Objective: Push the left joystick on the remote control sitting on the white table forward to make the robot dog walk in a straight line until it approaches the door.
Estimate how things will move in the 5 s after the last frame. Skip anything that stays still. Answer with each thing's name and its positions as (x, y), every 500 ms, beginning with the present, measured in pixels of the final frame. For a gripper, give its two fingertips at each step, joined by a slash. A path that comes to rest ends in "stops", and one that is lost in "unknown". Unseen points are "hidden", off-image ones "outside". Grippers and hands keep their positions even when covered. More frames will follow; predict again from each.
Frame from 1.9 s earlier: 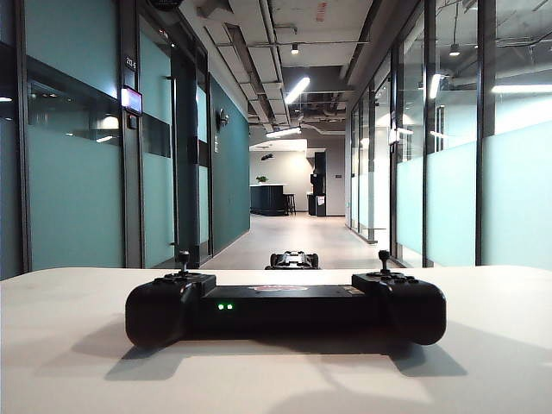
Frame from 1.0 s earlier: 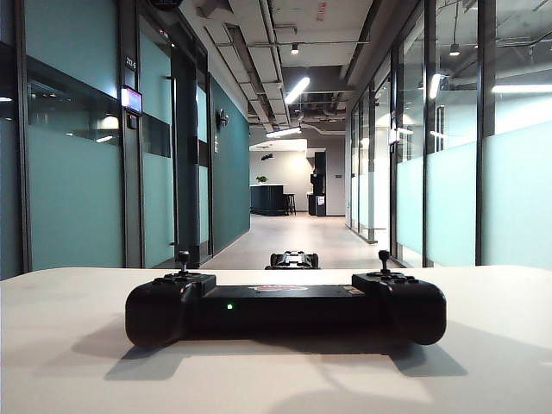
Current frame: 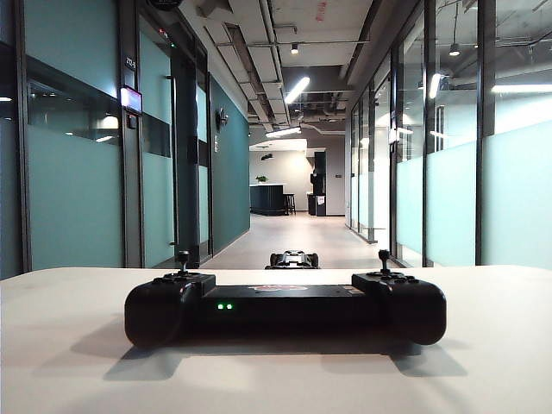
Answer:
robot's left gripper: outside outside (86, 29)/(86, 29) (168, 88)/(168, 88) (184, 84)/(184, 84) (185, 80)/(185, 80) (185, 80)/(185, 80) (185, 80)/(185, 80) (185, 80)/(185, 80) (185, 80)/(185, 80) (177, 122)/(177, 122)
robot's right gripper: outside outside (542, 8)/(543, 9) (453, 84)/(454, 85) (428, 182)/(442, 185) (384, 237)/(463, 257) (385, 298)/(463, 308) (370, 311)/(447, 324) (358, 323)/(433, 334) (369, 333)/(427, 342) (383, 338)/(441, 349)

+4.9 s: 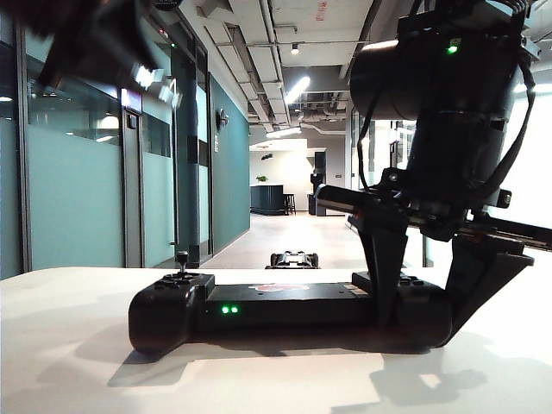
black remote control: (290, 310) (291, 310) (291, 308) (293, 306) (292, 301) (294, 302) (295, 303) stops
robot's left gripper: (180, 110)/(180, 110) (179, 122)/(179, 122) (179, 122)/(179, 122) (179, 122)/(179, 122) (181, 119)/(181, 119) (178, 160)/(178, 160) (185, 188)/(185, 188) (201, 251)/(201, 251) (213, 267)/(213, 267) (219, 268)/(219, 268) (223, 261)/(223, 261)
robot's right gripper: (383, 338)/(441, 349) (372, 333)/(443, 344) (371, 330)/(437, 336) (382, 331)/(429, 334) (378, 333)/(431, 340) (380, 335)/(436, 343) (383, 335)/(437, 343) (384, 336)/(438, 344) (386, 337)/(441, 345) stops

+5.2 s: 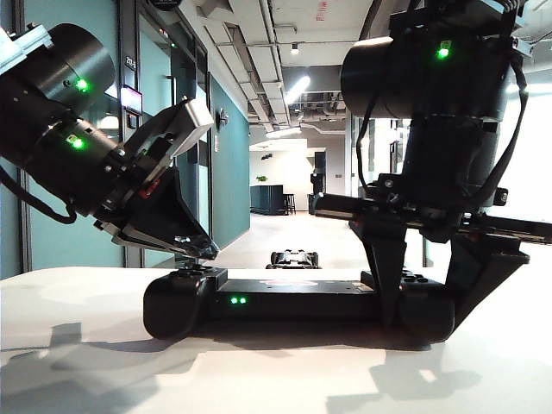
robot dog: (294, 260) (294, 260) (295, 258) (296, 256) (299, 251) (300, 246) (302, 243) (303, 239) stops
robot's left gripper: (223, 260)/(223, 260) (222, 261)/(222, 261) (224, 262)/(224, 262) (224, 262)/(224, 262) (224, 262)/(224, 262) (224, 262)/(224, 262) (224, 262)/(224, 262) (224, 262)/(224, 262) (220, 158)/(220, 158) outside outside
robot's right gripper: (388, 338)/(443, 345) (388, 338)/(443, 345) (388, 338)/(443, 345) (388, 338)/(443, 345) (388, 338)/(443, 345) (388, 338)/(443, 345) (388, 338)/(443, 345) (388, 338)/(443, 345) (388, 338)/(443, 345) (376, 335)/(446, 344) (398, 333)/(468, 339)

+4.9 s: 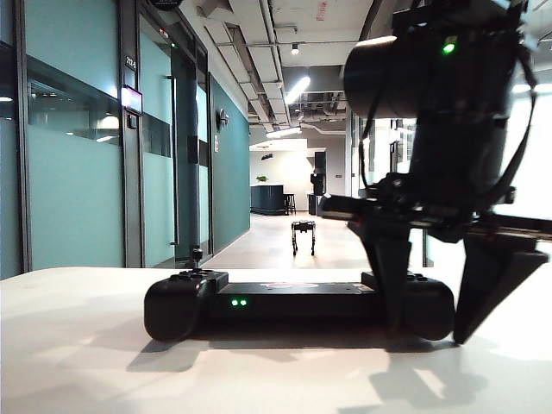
robot's right gripper: (390, 340)/(459, 347) (404, 255)/(467, 260) (413, 104)/(414, 104) (376, 57)/(377, 58) (376, 58)/(378, 58) (376, 58)/(378, 58) (376, 58)/(378, 58) (376, 58)/(378, 58) (376, 58)/(378, 58) (376, 58)/(378, 58) (391, 72)/(392, 72)

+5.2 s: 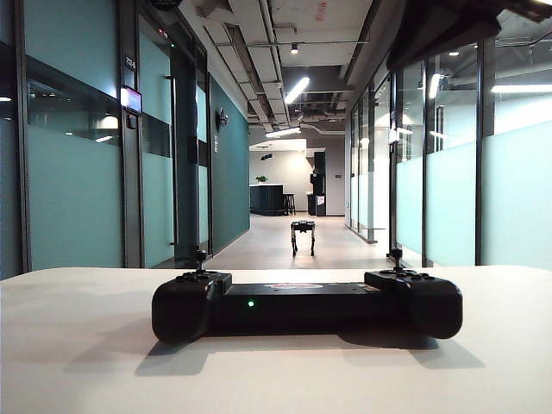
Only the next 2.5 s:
robot's right gripper: (402, 60)/(403, 60) (515, 47)/(516, 47) outside outside outside outside

